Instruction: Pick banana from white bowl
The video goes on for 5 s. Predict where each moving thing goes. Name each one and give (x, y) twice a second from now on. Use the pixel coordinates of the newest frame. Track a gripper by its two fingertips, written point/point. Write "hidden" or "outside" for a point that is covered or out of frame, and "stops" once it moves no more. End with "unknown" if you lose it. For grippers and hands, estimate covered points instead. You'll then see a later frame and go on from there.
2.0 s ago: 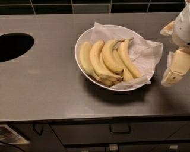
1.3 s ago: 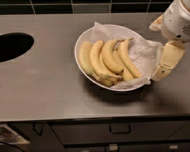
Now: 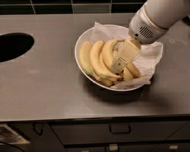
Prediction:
robot gripper: (113, 71)/(128, 35) (107, 70)/(126, 37) (101, 69)/(123, 39) (97, 68)/(120, 40) (92, 66)/(117, 41) (93, 64)/(117, 42) (95, 60)/(116, 42) (97, 57)/(116, 41) (99, 57)/(117, 42) (100, 59)/(118, 45) (102, 61)/(119, 47)

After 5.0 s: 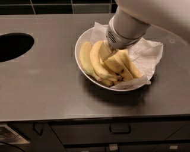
yellow banana: (110, 56) (111, 56) (111, 56) (111, 56) (111, 56) (110, 56) (110, 56) (111, 55) (112, 54) (116, 48) (118, 47)
robot gripper: (102, 61)/(119, 47) (103, 64)/(119, 49) (104, 63)/(120, 49) (102, 62)/(118, 49) (100, 61)/(116, 49) (99, 61)/(115, 49) (100, 59)/(114, 51) (101, 59)/(113, 51) (102, 59)/(113, 51) (106, 54)/(114, 46) (108, 51)/(115, 43)

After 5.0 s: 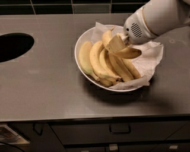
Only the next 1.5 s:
yellow banana: (118, 47) (121, 45) (124, 43) (126, 42)
robot gripper: (108, 51)/(115, 43) (112, 51)/(119, 40) (117, 50)/(122, 37) (120, 50)/(125, 36)

